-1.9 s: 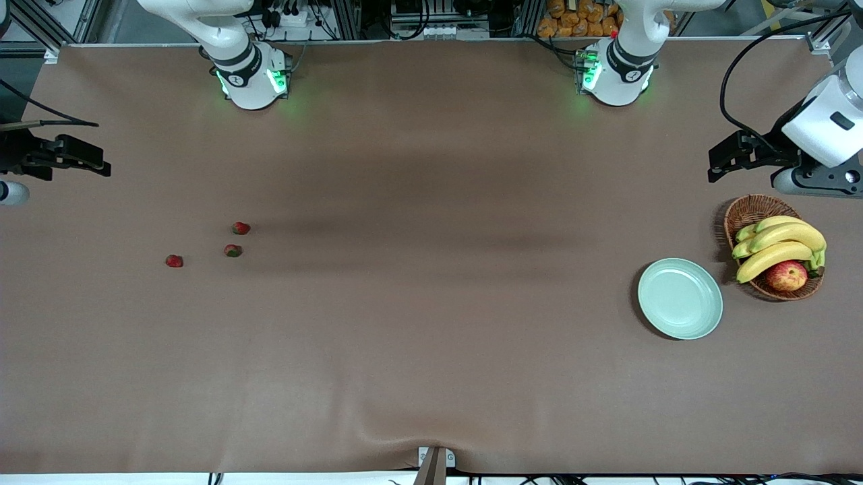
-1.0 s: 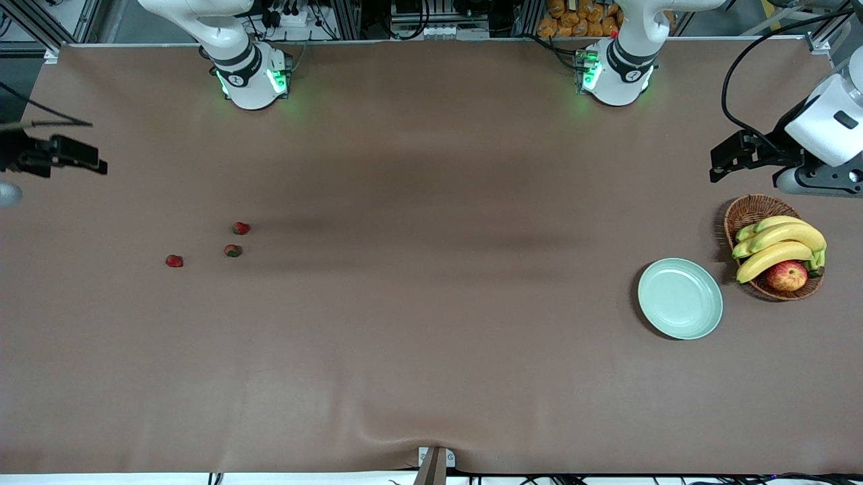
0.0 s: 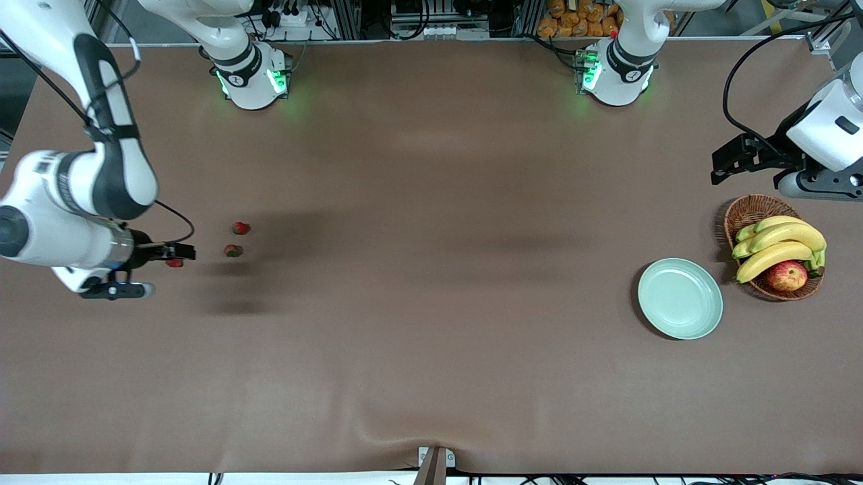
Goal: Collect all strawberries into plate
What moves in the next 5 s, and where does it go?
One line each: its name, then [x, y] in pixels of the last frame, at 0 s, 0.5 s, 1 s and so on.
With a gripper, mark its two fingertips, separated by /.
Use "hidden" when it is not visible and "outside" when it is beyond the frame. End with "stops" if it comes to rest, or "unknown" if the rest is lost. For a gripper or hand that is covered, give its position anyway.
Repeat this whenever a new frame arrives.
red strawberry: [233, 251] [233, 251] [233, 251] [233, 251] hidden hidden hidden hidden hidden hidden [415, 234]
robot's left gripper: [715, 181]/[772, 184] [715, 181]/[772, 184] [715, 181]/[772, 184] [715, 181]/[772, 184] [715, 181]/[772, 184] [715, 181]/[772, 184] [716, 181]/[773, 184] [716, 181]/[773, 184] [714, 184]/[770, 187] [698, 209]/[754, 214] [623, 224]/[674, 236]
robot's right gripper: [156, 256]/[193, 255] [191, 261]/[225, 259] [205, 257]/[238, 255] [211, 252]/[241, 251] [219, 251]/[239, 250] [223, 255]/[234, 254] [241, 279]/[254, 279] [342, 248]/[354, 248] [398, 234]/[409, 234] [411, 229]/[423, 230] [393, 248]/[422, 250]

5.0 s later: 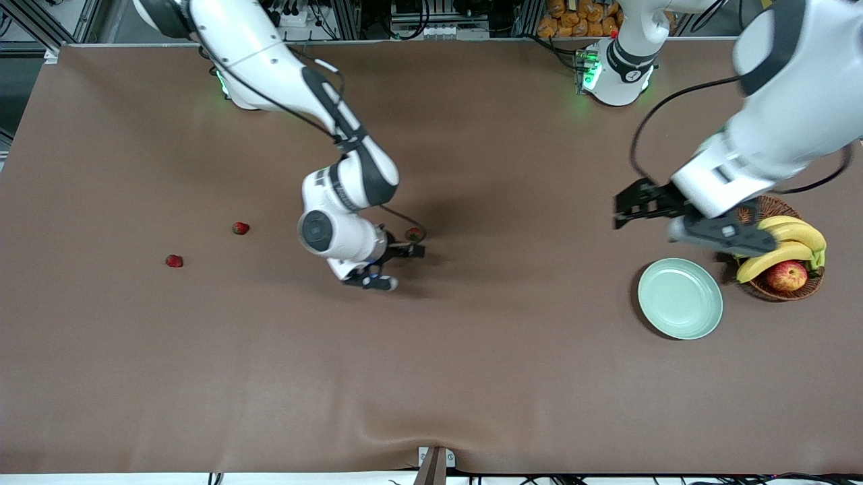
robot's left gripper: [615, 226]/[666, 237] [519, 247]/[564, 252] [452, 228]/[494, 232] [406, 229]/[442, 233] [399, 232]/[433, 236] [395, 225]/[428, 229] [399, 229]/[432, 232] [399, 230]/[432, 234] [406, 235]/[420, 236] [412, 250]/[424, 250] [496, 308]/[508, 303]
robot's right gripper: [388, 251]/[419, 254] [273, 263]/[306, 269] [220, 251]/[254, 253] [214, 237]/[247, 236] [219, 225]/[252, 225] [219, 226]/[250, 227] [226, 226]/[249, 226] [233, 226]/[244, 226] [230, 233]/[242, 233] [213, 254]/[226, 254] [270, 255]/[280, 255]

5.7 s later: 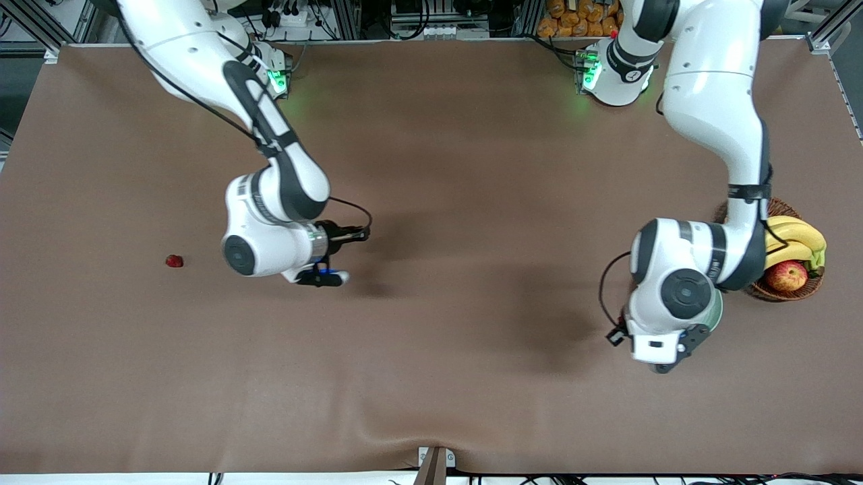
robot's left gripper: [620, 331]/[630, 322] [669, 321]/[677, 311] [683, 305]/[691, 295] [683, 309]/[702, 288] [621, 306]/[654, 284] [499, 267]/[534, 249] [414, 235]/[451, 227] [383, 236]/[418, 231] [376, 242]/[411, 240] stops
robot's right gripper: [358, 229]/[369, 229] [382, 227]/[393, 227] [389, 227]/[400, 226] [382, 229]/[401, 228] [347, 251]/[380, 249] [239, 262]/[271, 265] [154, 262]/[190, 265] [149, 270]/[184, 272] [150, 263]/[185, 264] [157, 262]/[185, 262] [163, 262]/[181, 262]

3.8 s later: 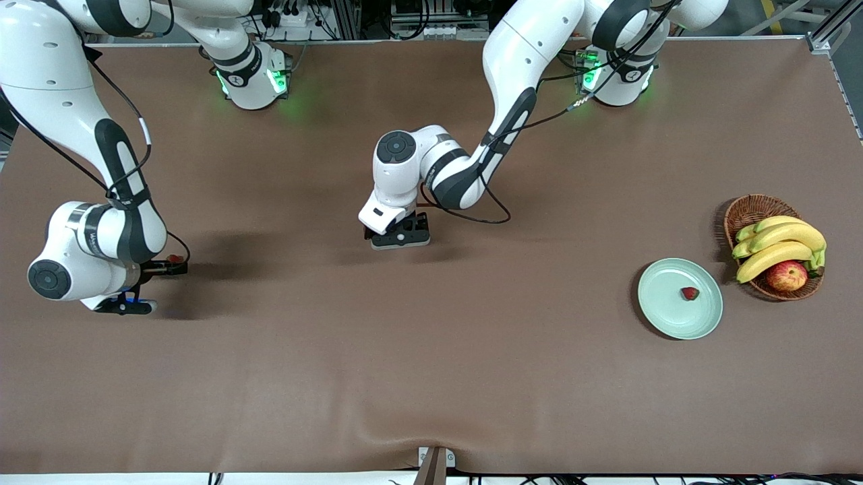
red strawberry: hidden hidden hidden hidden hidden hidden hidden hidden hidden [648, 334] [663, 306]
red strawberry: [174, 261] [174, 261] [174, 261] hidden hidden hidden hidden hidden [333, 255] [389, 244] [401, 243]
robot's left gripper: [378, 242]/[412, 238] [375, 238]/[410, 241] [377, 237]/[411, 242] [372, 230]/[405, 236] [376, 232]/[408, 238] [384, 237]/[402, 240] [385, 241]/[398, 242] [446, 309]/[459, 304] [576, 358]/[583, 346] [653, 341]/[657, 327] [675, 313]/[678, 299]
robot's right gripper: [148, 264]/[183, 266] [155, 261]/[186, 262] [162, 262]/[182, 262] [165, 262]/[178, 262] [164, 267]/[176, 266] [157, 281]/[170, 280] [180, 290]/[194, 289] [252, 274]/[265, 276] [329, 248]/[341, 252] [389, 239]/[400, 244] [398, 238]/[409, 243]

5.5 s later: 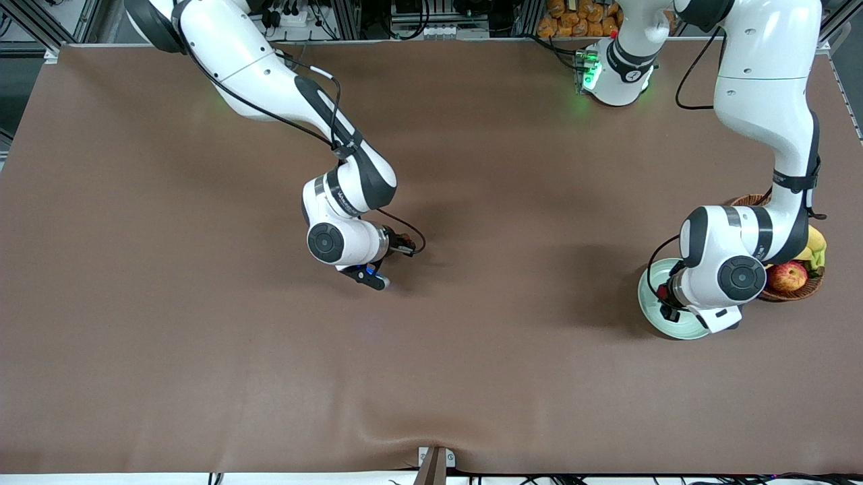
robot's left gripper: [663, 301]/[666, 288] [663, 315]/[673, 281] [572, 306]/[592, 275] [448, 269]/[476, 246] [387, 246]/[418, 231] [389, 245]/[422, 235] [389, 242]/[420, 232] [403, 245]/[414, 242] [429, 279]/[440, 273] [584, 341]/[589, 329] [677, 324]/[682, 313]
robot's right gripper: [399, 238]/[409, 242] [388, 239]/[414, 250] [334, 261]/[366, 277] [226, 236]/[266, 249] [124, 195]/[169, 201] [49, 188]/[100, 186] [27, 184]/[84, 182] [27, 171]/[84, 170] [42, 171]/[95, 170] stops

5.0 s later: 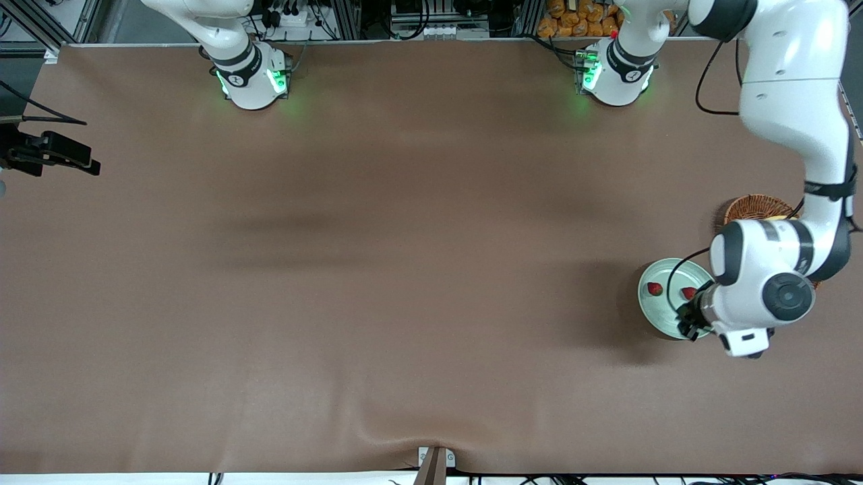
robot's left gripper: [680, 321]/[685, 309] [680, 295]/[688, 284] [682, 305]/[707, 278] [697, 304]/[731, 282] [687, 247]/[734, 235] [688, 203]/[742, 204] [709, 180]/[766, 187] [710, 173]/[768, 178] [709, 173]/[768, 177] [702, 173]/[760, 174] [710, 168]/[769, 173]
robot's right gripper: [45, 171]/[97, 170] [47, 172]/[100, 170] [48, 173]/[100, 171] [48, 174]/[100, 173] [46, 169]/[99, 168] [35, 140]/[89, 138] [30, 133]/[85, 131] stops

